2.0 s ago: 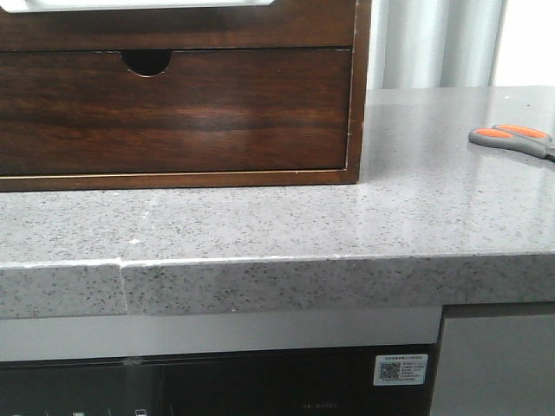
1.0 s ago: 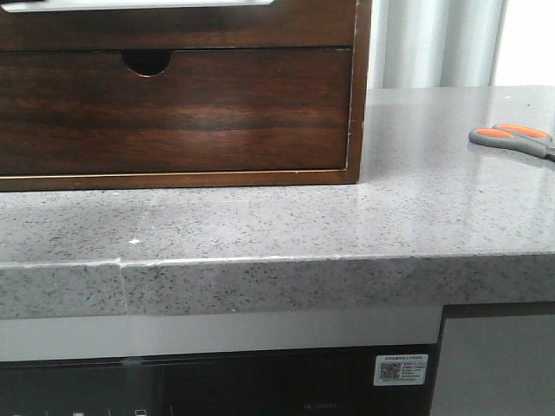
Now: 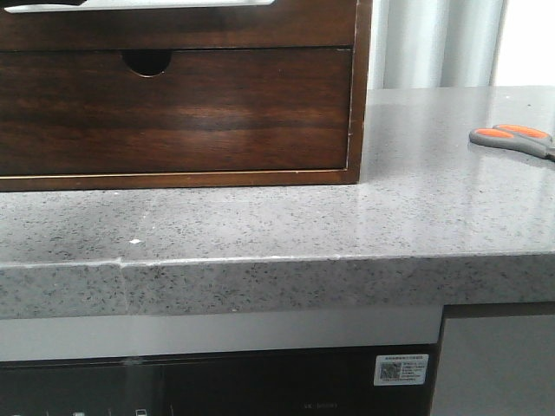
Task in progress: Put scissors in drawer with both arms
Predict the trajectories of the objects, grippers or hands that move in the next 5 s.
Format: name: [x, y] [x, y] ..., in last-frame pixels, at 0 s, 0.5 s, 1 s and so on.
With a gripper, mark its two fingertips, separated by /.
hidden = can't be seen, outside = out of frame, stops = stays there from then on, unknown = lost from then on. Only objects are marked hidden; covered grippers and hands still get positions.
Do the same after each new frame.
wooden drawer with white handle: [173, 23] [175, 24] [176, 24] [179, 23] [180, 30] [182, 35] stops

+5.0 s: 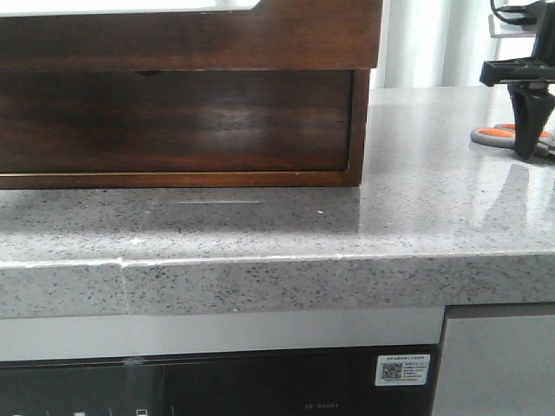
right gripper: [525, 158]/[552, 146] [525, 160]/[552, 148] [529, 162]/[552, 150] [541, 161]/[552, 155] outside outside outside outside outside outside outside

